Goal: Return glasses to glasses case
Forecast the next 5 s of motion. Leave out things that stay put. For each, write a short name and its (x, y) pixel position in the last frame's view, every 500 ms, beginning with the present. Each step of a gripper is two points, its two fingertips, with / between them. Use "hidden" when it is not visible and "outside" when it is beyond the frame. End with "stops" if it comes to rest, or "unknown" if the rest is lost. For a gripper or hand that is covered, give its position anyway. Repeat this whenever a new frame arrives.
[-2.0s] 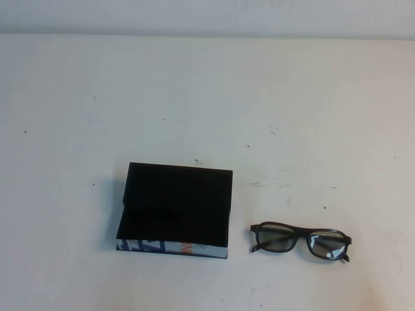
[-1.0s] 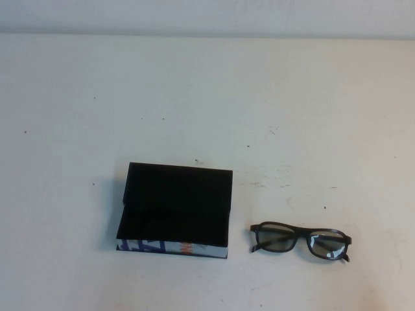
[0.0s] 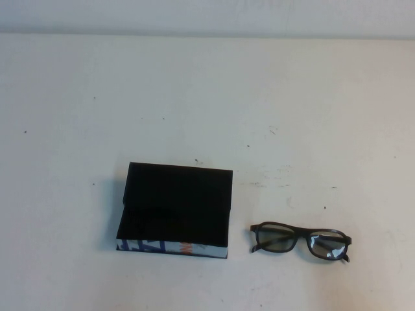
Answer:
dark-framed glasses: (301, 241) (301, 241) (301, 241) (301, 241) (301, 241) (301, 241) (301, 241) (304, 237) (279, 209) (181, 218) (180, 225)
robot's right gripper: outside (392, 260)/(392, 260) (343, 233)/(343, 233) (327, 242)/(327, 241) (306, 230)/(305, 209) (299, 240)/(297, 220) (297, 242)/(296, 224) (301, 239)/(300, 233) (275, 209)/(275, 206) (175, 214)/(175, 212) (176, 223)/(176, 221)

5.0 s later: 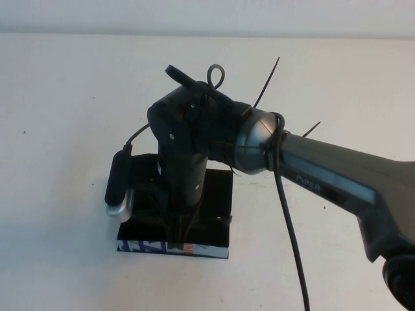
dark-framed glasses: (180, 225) (171, 225) (171, 224) (178, 227) (178, 229) stops
robot's left gripper: outside outside outside outside outside outside outside outside outside outside (115, 259)/(115, 259)
robot's right gripper: (176, 223)/(176, 221) (169, 223)/(169, 220) (167, 221)/(168, 218) (173, 226)/(173, 224) (173, 229)/(173, 222) (169, 212)/(172, 190) (205, 140)/(205, 140) (214, 135)/(214, 135) (210, 138)/(210, 138) (215, 147)/(215, 147) (217, 124)/(217, 124)

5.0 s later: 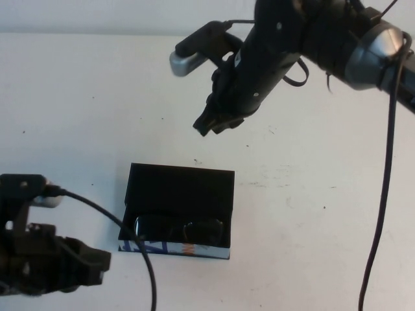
black glasses case with patterned side: (178, 211) (178, 211) (178, 211) (178, 210) (178, 217) (177, 224) (177, 231) stops
robot's left gripper: (115, 259)/(115, 259) (162, 261)/(162, 261) (168, 257)/(168, 257) (170, 255)/(170, 255) (171, 255)/(171, 255) (171, 255)/(171, 255) (141, 237)/(141, 237) (100, 192)/(100, 192) outside outside outside
robot's right gripper: (217, 124)/(217, 124) (212, 121)/(212, 121) (207, 149)/(207, 149) (200, 156)/(200, 156) (197, 167)/(197, 167) (190, 181)/(190, 181) (183, 228)/(183, 228) (188, 235)/(188, 235) (216, 190)/(216, 190) (316, 235)/(316, 235) (338, 261)/(338, 261)

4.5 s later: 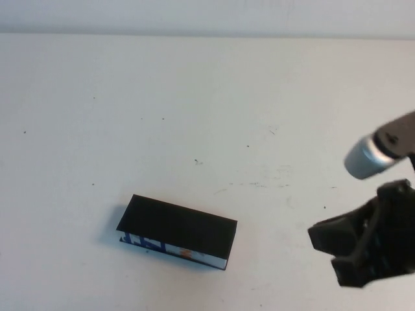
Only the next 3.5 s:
robot's right gripper: (316, 235)/(316, 235) (338, 261)/(338, 261) (366, 255)/(366, 255) outside outside stops

